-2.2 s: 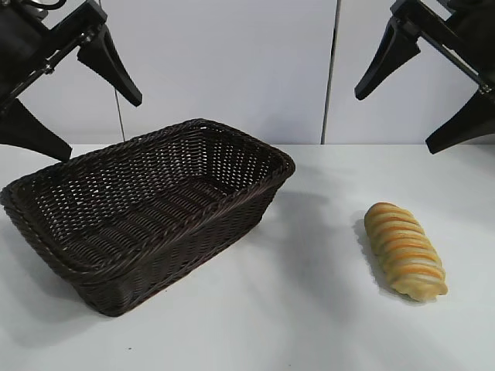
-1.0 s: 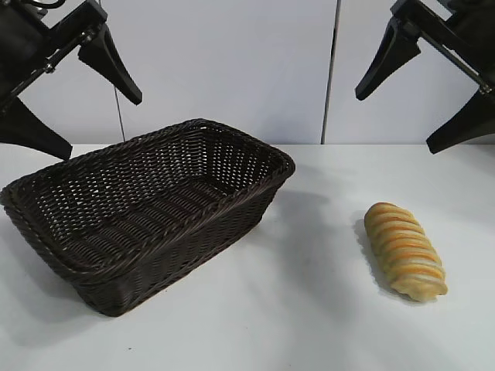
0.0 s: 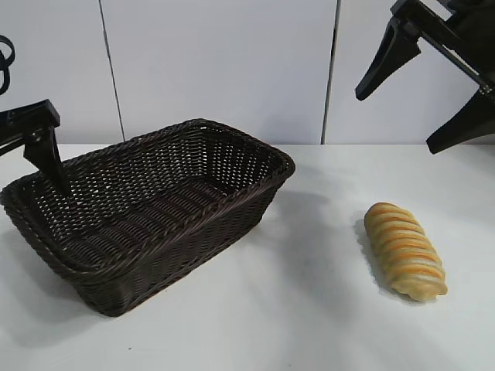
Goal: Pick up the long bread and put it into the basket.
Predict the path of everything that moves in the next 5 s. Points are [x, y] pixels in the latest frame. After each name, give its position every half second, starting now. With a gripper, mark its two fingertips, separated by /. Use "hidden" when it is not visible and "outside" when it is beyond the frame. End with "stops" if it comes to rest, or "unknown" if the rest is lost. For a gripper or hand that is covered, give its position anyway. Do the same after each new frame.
dark wicker basket: [148, 214] [149, 213] [170, 182] [190, 150] [204, 170] [209, 197] [210, 212] stops
left gripper: [67, 195]/[0, 216] [84, 227]/[5, 267] [86, 192]/[23, 215] [89, 156]/[41, 164] [106, 164]/[74, 164] [117, 186]/[90, 184] [123, 200]/[93, 199] [149, 182]/[79, 196] outside outside outside

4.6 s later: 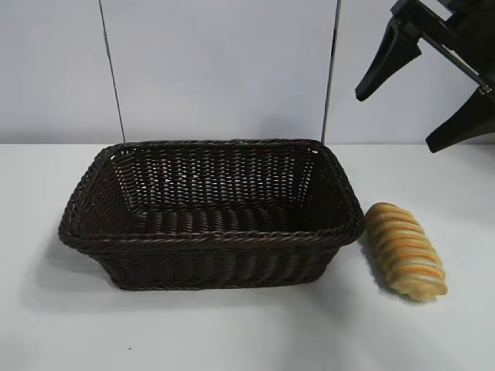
long striped bread: [405, 251] [405, 251] [405, 251] [405, 251] [405, 251] [405, 251] [405, 251] [417, 249] [435, 173] [389, 143] [301, 183]
right gripper: [358, 98]/[429, 149] [359, 100]/[429, 148] [360, 100]/[428, 146] [381, 63]/[454, 99] [430, 142]/[493, 162] [416, 208]/[491, 224] [396, 238]/[461, 246] [407, 245]/[448, 247] [429, 167]/[456, 167] [390, 144]/[410, 140] [315, 196]/[322, 184]

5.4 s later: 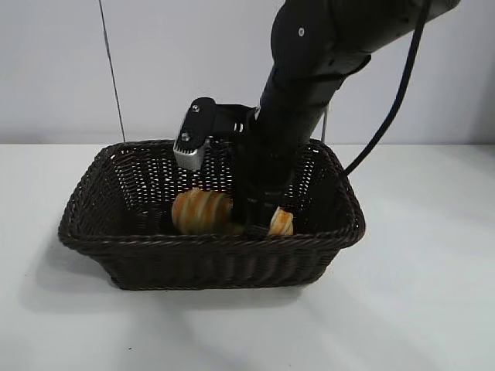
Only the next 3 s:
long striped bread: [230, 214] [224, 205] stops
right gripper: [255, 238]/[252, 220] [205, 185]/[219, 171] [225, 104]/[286, 92] [378, 71]/[454, 68] outside outside outside

